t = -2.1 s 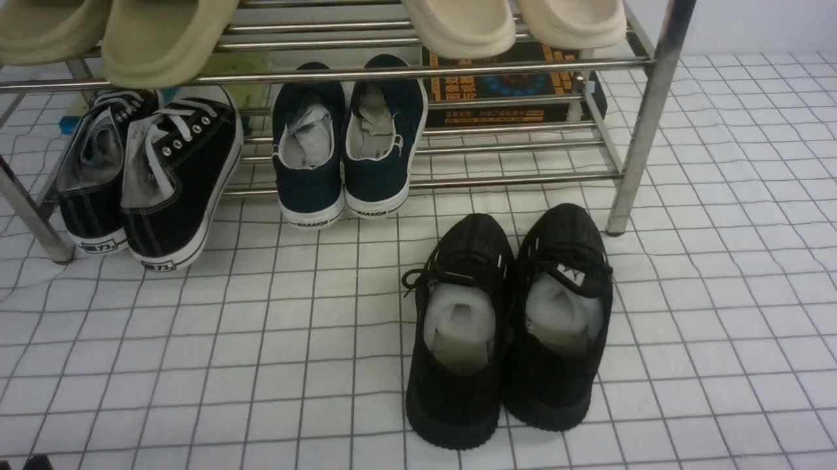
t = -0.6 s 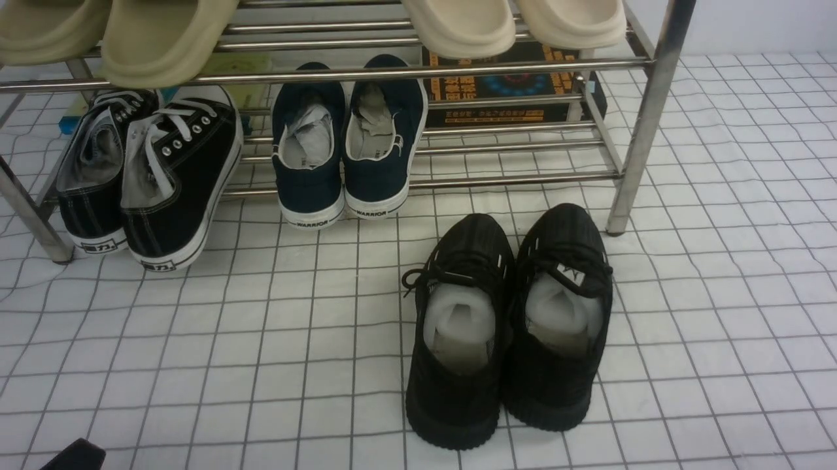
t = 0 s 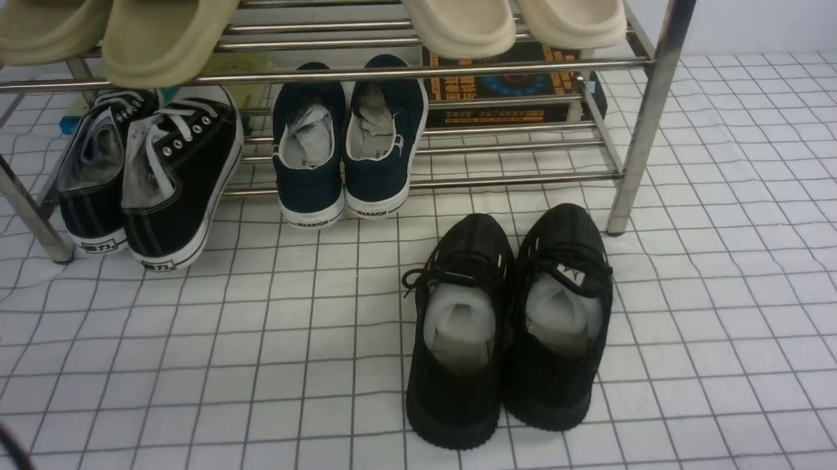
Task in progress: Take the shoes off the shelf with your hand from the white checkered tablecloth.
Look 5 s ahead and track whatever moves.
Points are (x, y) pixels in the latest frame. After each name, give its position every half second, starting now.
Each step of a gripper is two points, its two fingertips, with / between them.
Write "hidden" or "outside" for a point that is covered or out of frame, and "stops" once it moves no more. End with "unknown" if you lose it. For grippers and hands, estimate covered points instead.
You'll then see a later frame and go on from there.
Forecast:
black canvas sneaker with white laces: (106, 170) (106, 170) (106, 170) (106, 170) (105, 170) (90, 176) (46, 243) (31, 317) (41, 338) (50, 359) (54, 366)
robot's left gripper: outside outside (6, 181)/(12, 175) (24, 173)/(62, 140) (53, 206)/(85, 174) (67, 208)/(70, 206) outside outside outside (6, 233)/(10, 231) (104, 193)/(139, 174)

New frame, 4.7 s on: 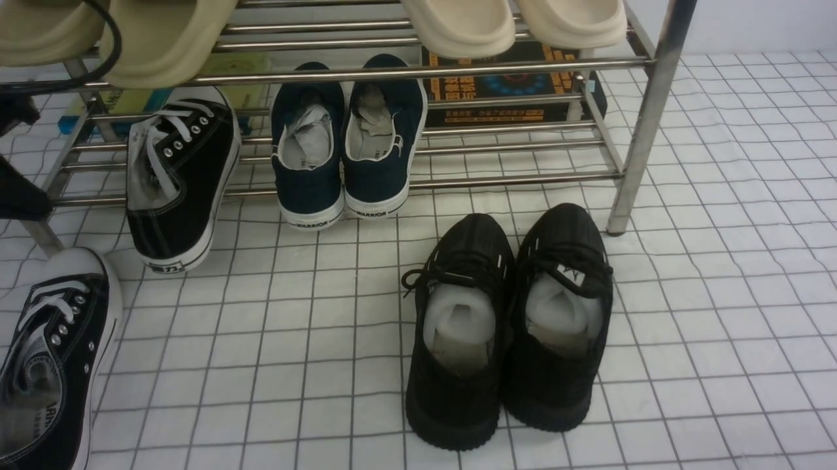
black canvas sneaker with white laces: (183, 176) (184, 178) (182, 194) (169, 272) (157, 350) stops
robot's left gripper: (39, 207)/(41, 205) (112, 195)/(152, 174) (149, 220)/(152, 218) (121, 325)/(123, 324) (102, 385)/(104, 385) (92, 355)/(94, 354) (87, 360)/(105, 352) (20, 365)/(39, 361) (66, 391)/(66, 391) (55, 434)/(58, 433) outside

